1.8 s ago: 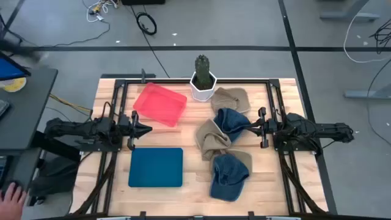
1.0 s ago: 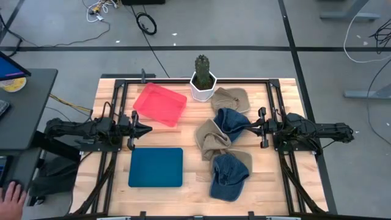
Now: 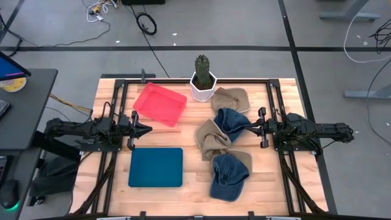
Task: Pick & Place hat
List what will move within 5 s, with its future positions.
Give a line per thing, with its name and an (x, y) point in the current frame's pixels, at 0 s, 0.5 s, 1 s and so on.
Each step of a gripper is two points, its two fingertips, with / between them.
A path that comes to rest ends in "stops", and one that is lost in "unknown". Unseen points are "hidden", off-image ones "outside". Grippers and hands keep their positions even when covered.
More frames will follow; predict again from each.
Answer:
robot's left gripper: (153, 129)/(153, 130) (153, 129)/(153, 130) (153, 129)/(153, 130) (153, 129)/(153, 130) (153, 128)/(153, 129) (153, 126)/(153, 127) (146, 113)/(146, 113) (138, 106)/(137, 107) (138, 107)/(138, 107) (139, 95)/(139, 96) (153, 76)/(156, 80)
robot's right gripper: (244, 128)/(244, 127) (244, 128)/(244, 127) (244, 128)/(244, 127) (244, 128)/(244, 127) (244, 128)/(244, 127) (244, 128)/(244, 127) (256, 119)/(255, 118) (261, 107)/(260, 106) (262, 99)/(262, 99) (267, 93)/(267, 93) (277, 84)/(276, 78)

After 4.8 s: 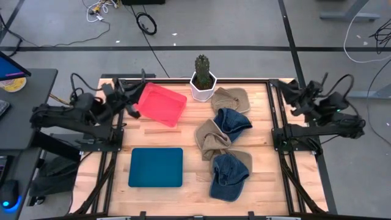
tan baseball cap: (212, 139) (212, 139) (212, 139) (212, 139) (212, 139) (212, 139) (212, 139) (210, 137) (207, 133) (205, 129) (202, 126)
robot's left gripper: (146, 81)/(147, 83) (162, 74)/(168, 84) (161, 74)/(170, 87) (161, 75)/(170, 87) (161, 77)/(170, 89) stops
robot's right gripper: (276, 85)/(276, 83) (261, 90)/(262, 81) (247, 93)/(250, 84) (235, 115)/(239, 106) (233, 138)/(237, 128) (227, 143)/(230, 133) (226, 145)/(228, 134) (222, 144)/(224, 136) (222, 137)/(222, 137) (218, 126)/(218, 125) (220, 123)/(219, 123)

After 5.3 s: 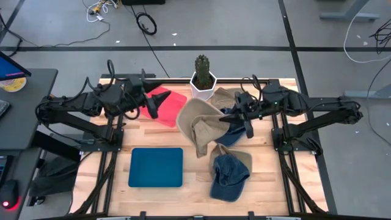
tan baseball cap: (201, 124) (201, 127) (202, 128) (203, 130) (203, 132) (199, 131) (187, 123) (172, 110) (164, 109) (167, 132) (167, 152)
robot's left gripper: (164, 82)/(171, 92) (180, 105)/(181, 109) (192, 115)/(193, 119) (193, 116)/(193, 119) (193, 117)/(193, 117) (188, 115)/(188, 116) (170, 108)/(170, 108) (160, 98)/(160, 98) (158, 95)/(158, 95) (164, 117)/(165, 117) (160, 136)/(161, 136)

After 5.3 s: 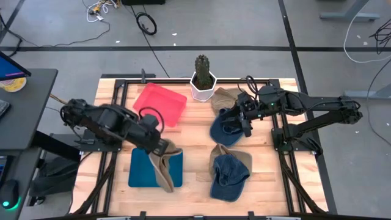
tan baseball cap: (164, 162) (160, 163) (157, 164) (154, 164) (152, 163) (152, 161) (152, 160) (150, 161) (150, 162) (153, 162) (157, 163)
teal tray: (156, 167) (156, 167) (156, 167) (156, 166) (158, 164) (159, 161) (159, 160) (159, 160) (161, 160) (164, 161) (167, 162)
robot's left gripper: (156, 147)/(157, 147) (150, 155)/(150, 156) (153, 148)/(154, 148) (149, 152)/(149, 152) (146, 152)/(146, 152) (150, 146)/(150, 146) (150, 146)/(150, 146) (146, 151)/(146, 151) (150, 153)/(151, 154) (158, 151)/(158, 151) (159, 151)/(160, 151)
robot's right gripper: (222, 123)/(222, 117) (224, 127)/(223, 120) (220, 130)/(221, 123) (220, 130)/(220, 123) stops

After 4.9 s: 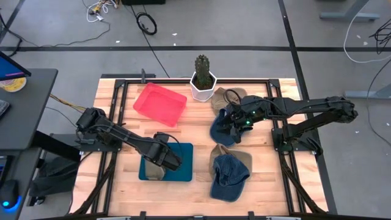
tan baseball cap: (156, 163) (163, 164) (171, 166) (155, 169) (151, 169) (152, 169) (153, 169) (162, 170) stops
teal tray: (166, 161) (170, 164) (174, 166) (166, 168) (163, 169) stops
robot's left gripper: (159, 151)/(161, 151) (164, 152)/(167, 154) (170, 153)/(172, 154) (149, 155)/(150, 155) (149, 154)/(150, 154) (146, 153)/(156, 158) (161, 140)/(173, 145) (177, 123)/(187, 132) (177, 109)/(187, 118) (179, 109)/(187, 121) (179, 110)/(187, 122)
robot's right gripper: (217, 131)/(217, 124) (217, 131)/(218, 124) (217, 131)/(218, 124) (217, 131)/(218, 124) (217, 130)/(217, 123) (217, 130)/(217, 123) (219, 132)/(219, 125) (236, 135)/(238, 130) (240, 124)/(245, 120) (246, 121)/(253, 120) (241, 132)/(248, 133)

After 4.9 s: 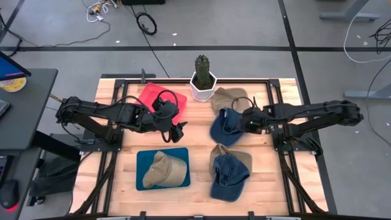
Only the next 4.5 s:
blue denim cap: (230, 126) (229, 126) (229, 128) (229, 128) (229, 128) (229, 127) (229, 126) (224, 122) (223, 110) (231, 90)
robot's left gripper: (179, 110)/(187, 122) (180, 110)/(188, 122) (181, 109)/(189, 121) (181, 108)/(189, 120) (180, 105)/(189, 116) (181, 105)/(189, 116) (182, 104)/(191, 116) (182, 104)/(191, 116) (182, 104)/(191, 116) (193, 98)/(202, 106)
robot's right gripper: (241, 130)/(248, 131) (233, 131)/(241, 135) (231, 135)/(238, 139) (243, 138)/(249, 141) (239, 134)/(244, 139) (240, 126)/(244, 131) (242, 125)/(244, 128) (238, 123)/(238, 123) (235, 112)/(235, 112) (248, 93)/(248, 93)

